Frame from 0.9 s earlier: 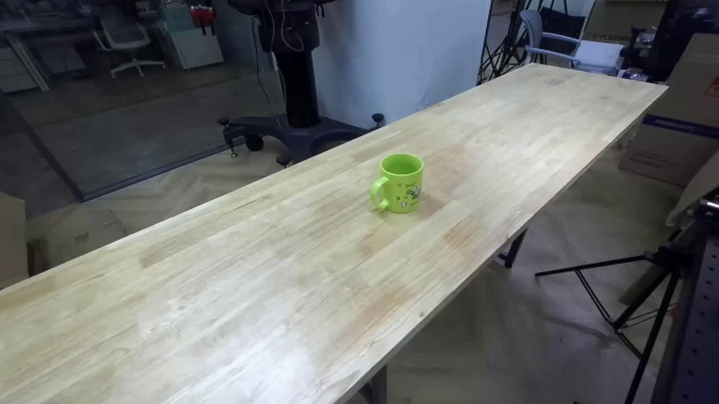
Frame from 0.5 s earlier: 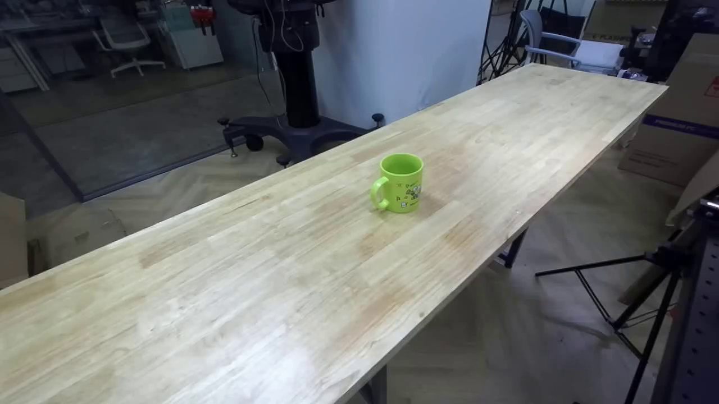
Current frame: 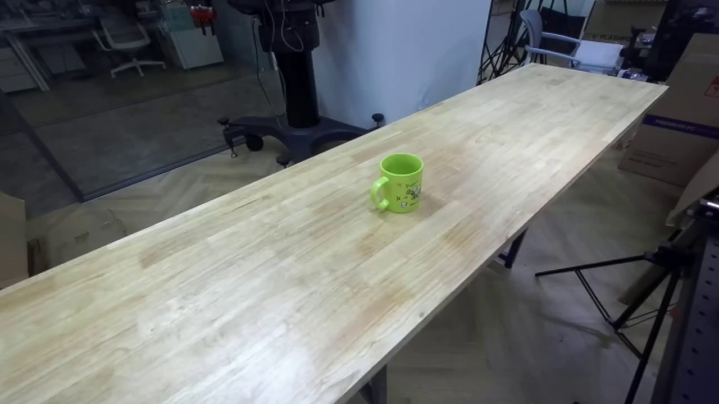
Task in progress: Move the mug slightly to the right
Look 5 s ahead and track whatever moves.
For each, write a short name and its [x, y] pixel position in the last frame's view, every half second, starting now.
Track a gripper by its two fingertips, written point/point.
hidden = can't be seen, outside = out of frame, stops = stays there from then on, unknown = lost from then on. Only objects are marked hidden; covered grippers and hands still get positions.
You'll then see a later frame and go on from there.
robot gripper: outside outside outside outside outside [403, 17]/[453, 12] [395, 36]/[444, 29] [388, 68]/[434, 57] [387, 117]/[429, 103] [393, 141]/[433, 130] [402, 147]/[442, 140]

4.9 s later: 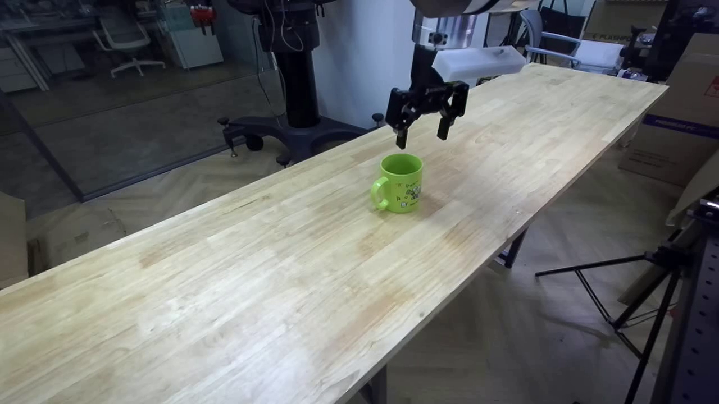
green mug: [399, 183] [399, 183] [399, 183] [399, 183] [398, 183] [398, 182] [423, 174] [440, 160] stops
robot gripper: [401, 147]/[442, 139] [405, 151]/[444, 143] [406, 156]/[442, 149] [406, 164]/[432, 159] [408, 169]/[425, 166] [412, 169]/[422, 169] [438, 161]/[446, 163] [457, 148]/[465, 151] stops

